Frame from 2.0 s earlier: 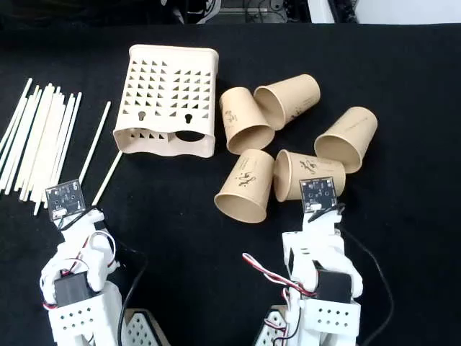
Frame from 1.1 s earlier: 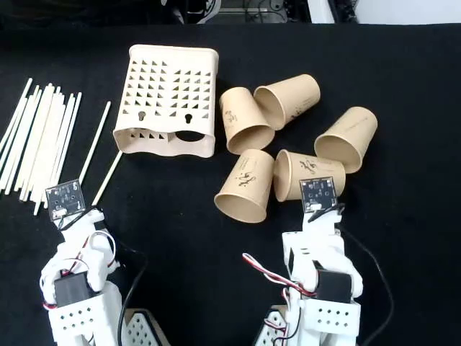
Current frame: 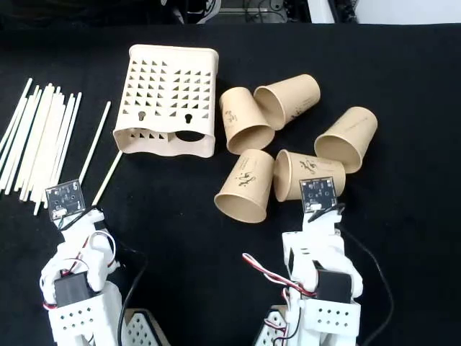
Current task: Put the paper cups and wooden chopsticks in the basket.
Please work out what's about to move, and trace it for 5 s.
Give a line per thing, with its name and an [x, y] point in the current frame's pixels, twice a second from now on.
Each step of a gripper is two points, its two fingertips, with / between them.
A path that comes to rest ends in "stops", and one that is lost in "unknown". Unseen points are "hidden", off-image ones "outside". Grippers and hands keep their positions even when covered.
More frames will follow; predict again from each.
beige plastic basket: [167, 101] [167, 101] [167, 101] [167, 101] [167, 101] [167, 101] [167, 101] [168, 101] [171, 106] [176, 119] [181, 132]
left gripper: [81, 218]/[88, 216] [81, 218]/[88, 216] [81, 218]/[88, 216] [82, 218]/[90, 216] [81, 203]/[102, 197] [81, 178]/[120, 168] [93, 163]/[129, 157] [105, 147]/[130, 144] [113, 136]/[131, 135] [116, 134]/[130, 132] [118, 131]/[130, 130]

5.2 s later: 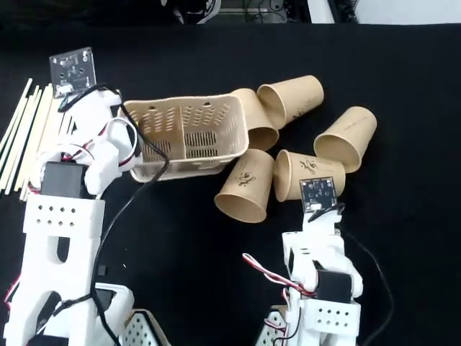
brown paper cup: [246, 187] [246, 187] [246, 187] [246, 187] [246, 187] [243, 190] [240, 192] [239, 197] [240, 185] [222, 103] [199, 86]
brown paper cup: [346, 139] [346, 139] [346, 139] [345, 138] [343, 137] [340, 135] [338, 133] stops
left gripper: [120, 130]/[130, 129] [109, 133]/[157, 123] [59, 148]/[117, 136] [52, 174]/[98, 164] [59, 203]/[88, 195] [65, 205]/[96, 196] [70, 207]/[105, 198] [75, 209]/[112, 200] [74, 209]/[110, 200] [70, 210]/[105, 200] [70, 210]/[105, 200]
right gripper: [311, 215]/[320, 215] [311, 215]/[320, 215] [310, 215]/[319, 215] [295, 215]/[316, 197] [277, 215]/[313, 174] [263, 208]/[289, 174] [249, 202]/[264, 174] [240, 196]/[248, 177] [254, 170]/[261, 165] [245, 83]/[256, 81] [221, 79]/[230, 75]

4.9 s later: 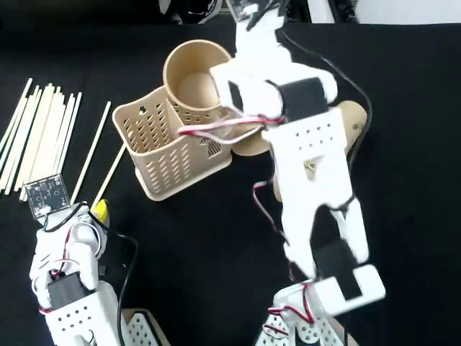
brown paper cup: [198, 80] [203, 110] stops
brown paper cup: [308, 176] [308, 176] [308, 176] [308, 176] [296, 163] [280, 147] [233, 82] [206, 91] [203, 104] stops
right gripper: [221, 76]/[230, 72] [220, 92]/[232, 84] [264, 111]/[287, 95] [286, 159]/[309, 137] [293, 154]/[310, 139] [298, 135]/[309, 130] [257, 70]/[267, 67] [226, 76]/[235, 72] [230, 84]/[247, 73] [271, 118]/[295, 94] [264, 147]/[286, 126]

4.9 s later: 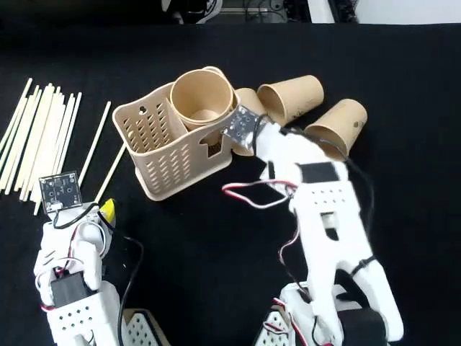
brown paper cup: [203, 106] [203, 106] [198, 107] [194, 108] stops
brown paper cup: [251, 122] [251, 122] [254, 142] [252, 154] [235, 132] [209, 104] [200, 93] [196, 100] [193, 105] stops
right gripper: [265, 150]/[287, 128] [259, 137]/[282, 117] [263, 143]/[277, 131] [266, 144]/[273, 137] [265, 119]/[275, 113] [239, 89]/[249, 85] [225, 76]/[236, 73] [217, 67]/[238, 62] [251, 63]/[277, 55] [277, 93]/[300, 79] [277, 97]/[289, 86]

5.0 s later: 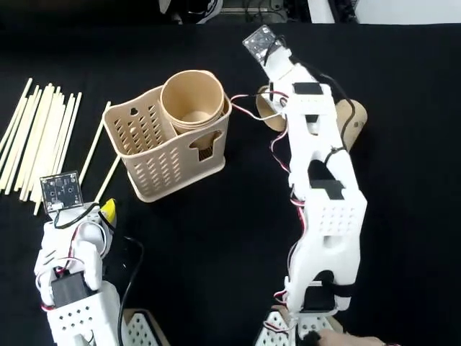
brown paper cup: [290, 101] [287, 80] [270, 62] [206, 63] [193, 95] [193, 102] stops
brown paper cup: [336, 132] [336, 132] [336, 132] hidden [336, 132] [335, 131] [330, 126] [325, 121] [305, 113] [236, 96] [201, 101]
right gripper: [277, 97]/[289, 86] [292, 76]/[303, 69] [289, 56]/[300, 52] [228, 48]/[239, 44] [211, 77]/[225, 69] [232, 79]/[253, 67] [268, 88]/[285, 78] [304, 96]/[317, 88] [319, 96]/[328, 90] [252, 70]/[263, 65] [217, 79]/[227, 74]

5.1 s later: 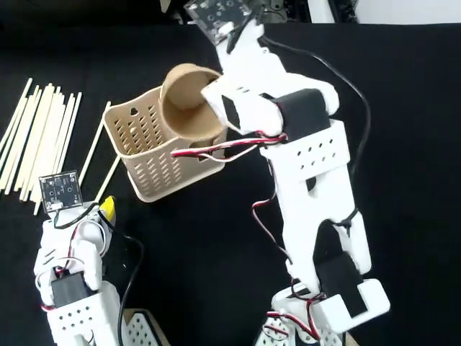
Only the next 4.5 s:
wooden chopstick: [89, 156] [89, 156] [89, 156] [89, 156] [89, 156] [89, 156] [89, 156] [89, 156] [81, 152] [80, 153]
left gripper: [79, 208]/[112, 196] [79, 208]/[112, 196] [79, 208]/[112, 196] [79, 208]/[112, 196] [79, 208]/[112, 196] [58, 192]/[94, 182] [45, 152]/[87, 157] [61, 130]/[102, 138] [66, 124]/[99, 130] [64, 123]/[97, 128]
right gripper: [210, 81]/[220, 76] [208, 47]/[227, 42] [199, 84]/[214, 75] [186, 88]/[202, 80] [189, 76]/[205, 67] [307, 81]/[328, 74] [321, 148]/[338, 148] [315, 152]/[331, 152] stops

